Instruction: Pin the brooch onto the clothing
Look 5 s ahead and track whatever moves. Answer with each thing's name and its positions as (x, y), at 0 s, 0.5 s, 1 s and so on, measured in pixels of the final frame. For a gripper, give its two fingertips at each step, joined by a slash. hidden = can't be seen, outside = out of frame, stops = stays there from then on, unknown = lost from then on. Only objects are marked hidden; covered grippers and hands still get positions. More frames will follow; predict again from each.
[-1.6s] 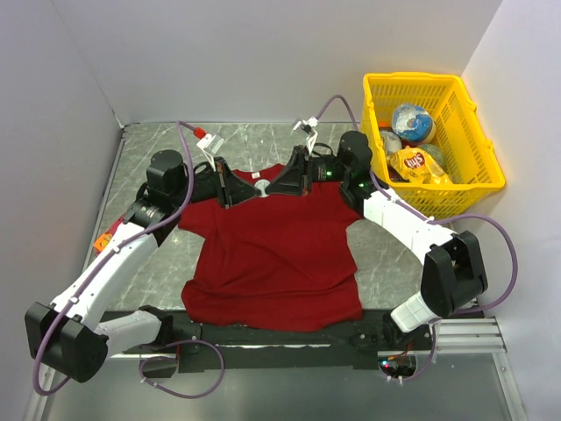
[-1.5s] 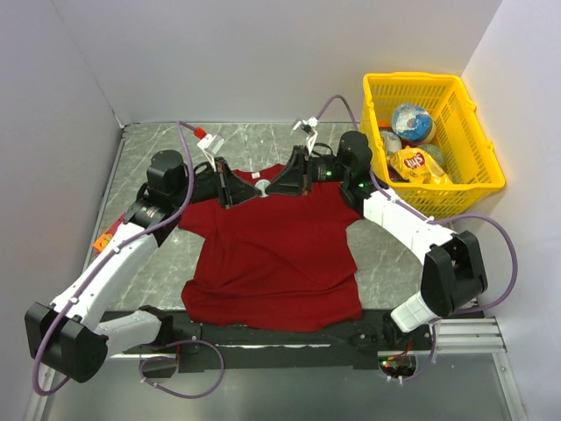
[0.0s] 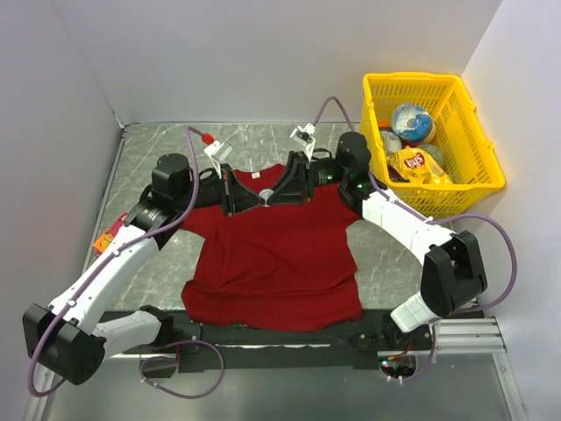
round silver brooch: (266, 196) (266, 199) (266, 201) (264, 200) (261, 203) (261, 186) (253, 178) (238, 170) hidden hidden hidden
robot's left gripper: (263, 200)/(263, 200) (264, 203)/(264, 203) (264, 204)/(264, 204) (264, 204)/(264, 204) (261, 208)/(261, 208) (258, 190)/(258, 190) (253, 183)/(253, 183) (236, 177)/(236, 177) (219, 191)/(219, 191) (214, 196)/(214, 196) (208, 192)/(208, 192)
robot's right gripper: (266, 202)/(264, 198) (267, 204)/(266, 203) (267, 204)/(267, 204) (265, 203)/(265, 203) (261, 207)/(261, 207) (259, 225)/(262, 204) (269, 195)/(283, 171) (262, 193)/(279, 176) (250, 187)/(267, 176) (243, 193)/(257, 187) (225, 204)/(241, 196)

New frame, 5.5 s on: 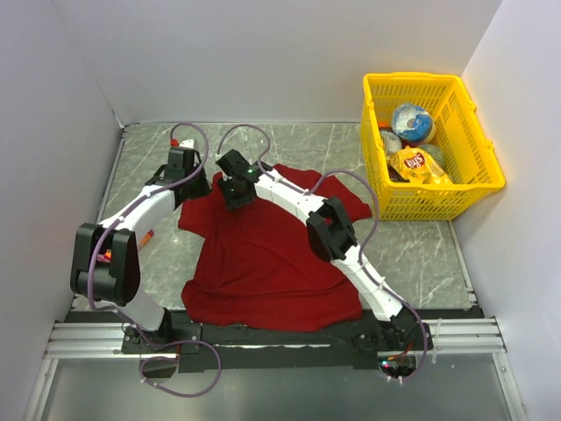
robot's left gripper: (209, 190)/(209, 190) (210, 188)/(210, 188) (211, 192)/(211, 192) (217, 199)/(217, 199) (218, 205)/(218, 205) (223, 208)/(223, 208) (220, 211)/(220, 211) (223, 210)/(223, 210) (223, 207)/(223, 207) stops
robot's right gripper: (230, 211)/(236, 208) (241, 211)/(241, 211) (243, 200)/(243, 200) (237, 207)/(248, 203) (236, 212)/(246, 208) (244, 216)/(244, 216) (241, 213)/(241, 213) (236, 210)/(236, 210) stops

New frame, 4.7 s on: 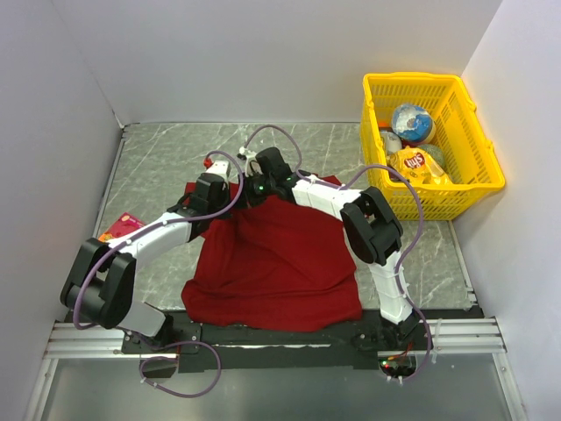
round silver brooch: hidden hidden hidden hidden (225, 194) (229, 194) (231, 195) (232, 191) (235, 189) (238, 190) (241, 195)
robot's left gripper: (227, 206)/(227, 206) (227, 207)/(227, 207) (228, 208)/(228, 208) (229, 202)/(229, 202) (224, 200)/(224, 200) (231, 200)/(231, 200) (232, 200)/(232, 200) (235, 196)/(235, 196) (236, 196)/(236, 196) (239, 197)/(239, 197) (240, 203)/(240, 203)
robot's right gripper: (234, 207)/(234, 207) (234, 208)/(234, 208) (234, 208)/(234, 208) (234, 208)/(234, 208) (233, 209)/(233, 209) (233, 208)/(233, 208) (234, 209)/(234, 209) (236, 219)/(249, 212) (253, 193)/(265, 189) (246, 204)/(255, 195) (245, 202)/(254, 191)

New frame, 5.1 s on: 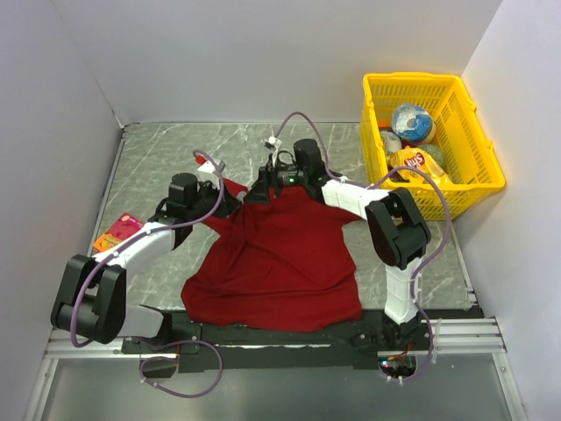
robot's right gripper: (243, 199)/(251, 188) (254, 201)/(257, 188) (251, 203)/(252, 192) (248, 205)/(249, 195) (248, 204)/(248, 195) (248, 204)/(249, 194) (249, 201)/(250, 192) (248, 199)/(248, 189) (247, 197)/(247, 188) (251, 193)/(250, 175) (267, 193)/(265, 177)

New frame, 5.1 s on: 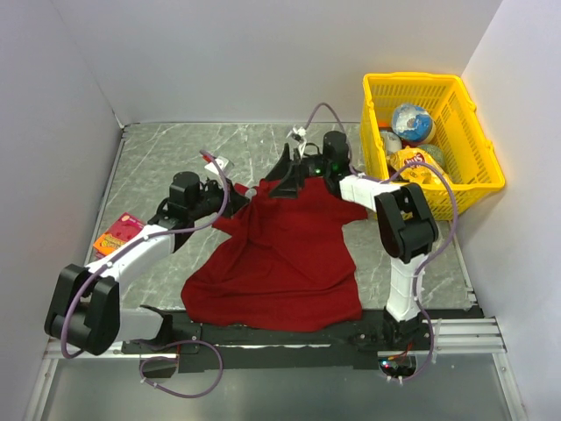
robot's right gripper: (267, 195)/(264, 180) (255, 199)/(251, 188) (254, 200)/(249, 190) (259, 202)/(254, 191) (258, 203)/(253, 192) (254, 205)/(250, 195) (254, 203)/(250, 194) (252, 205)/(248, 198) (252, 204)/(248, 198) stops

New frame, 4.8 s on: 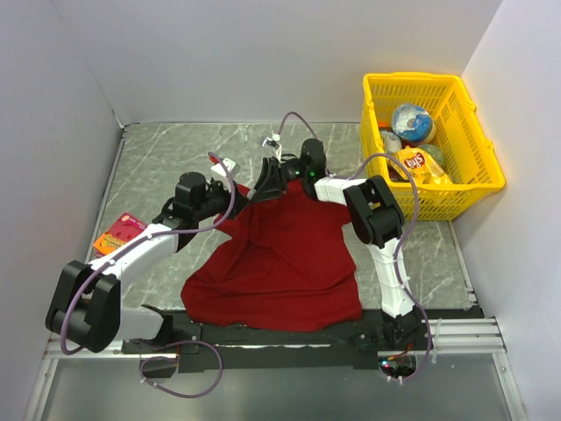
round silver brooch: (252, 194) (251, 195) (251, 196) (248, 196) (246, 195) (245, 194) (245, 193) (245, 193) (240, 194) (233, 193) hidden
robot's left gripper: (251, 201)/(251, 201) (250, 202)/(250, 202) (250, 202)/(250, 202) (248, 203)/(248, 203) (245, 201)/(245, 201) (245, 201)/(245, 201) (244, 200)/(244, 200) (244, 201)/(244, 201) (240, 203)/(240, 203) (228, 200)/(228, 200) (223, 198)/(223, 198)
robot's right gripper: (251, 201)/(249, 198) (250, 200)/(250, 200) (250, 201)/(250, 201) (248, 202)/(248, 201) (245, 199)/(245, 199) (245, 199)/(245, 198) (245, 197)/(244, 193) (248, 196)/(249, 188) (250, 193)/(252, 183) (251, 191)/(257, 181) (260, 183)/(274, 175)

